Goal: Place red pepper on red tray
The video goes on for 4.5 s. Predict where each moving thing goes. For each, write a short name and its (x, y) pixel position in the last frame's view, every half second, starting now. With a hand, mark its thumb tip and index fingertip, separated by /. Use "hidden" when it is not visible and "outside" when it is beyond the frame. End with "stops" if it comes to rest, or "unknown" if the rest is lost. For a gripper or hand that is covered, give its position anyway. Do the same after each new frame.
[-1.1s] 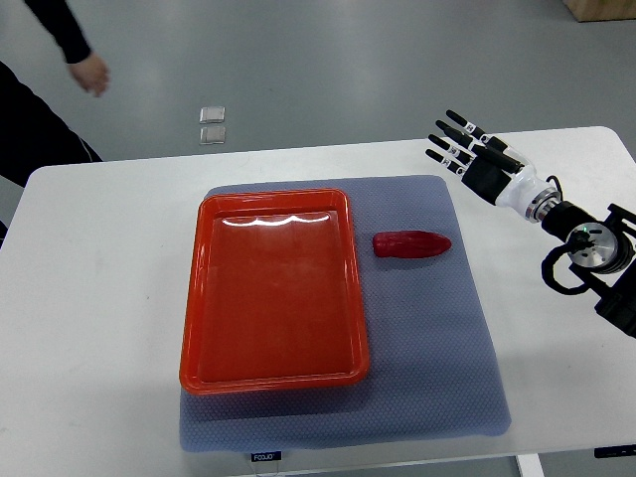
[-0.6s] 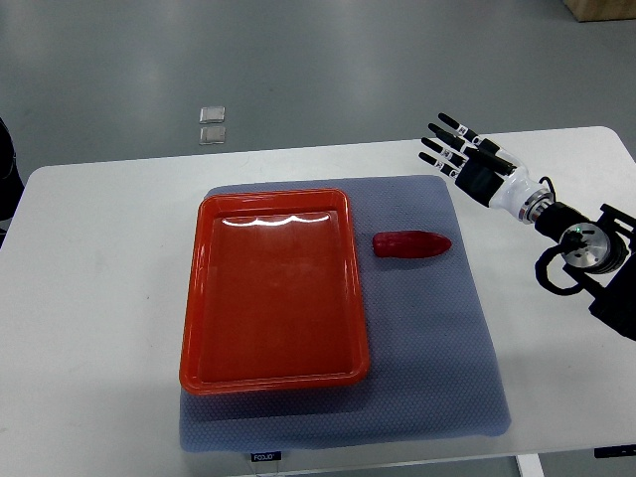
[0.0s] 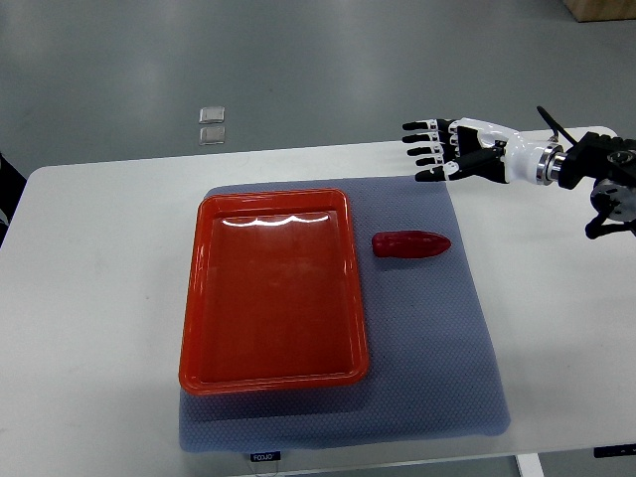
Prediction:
red pepper: (410, 244) (410, 244) (409, 246) (407, 247) (404, 240) (369, 241) (285, 264) (267, 271) stops
black and white robot hand: (416, 177)/(402, 126) (422, 241)/(384, 187) (422, 247)/(391, 206) (422, 253)/(398, 223) (420, 248)/(400, 223) (385, 248)/(365, 223) (302, 268)/(280, 244) (303, 278)/(263, 237) (324, 211)/(302, 157) (416, 150)/(389, 116)

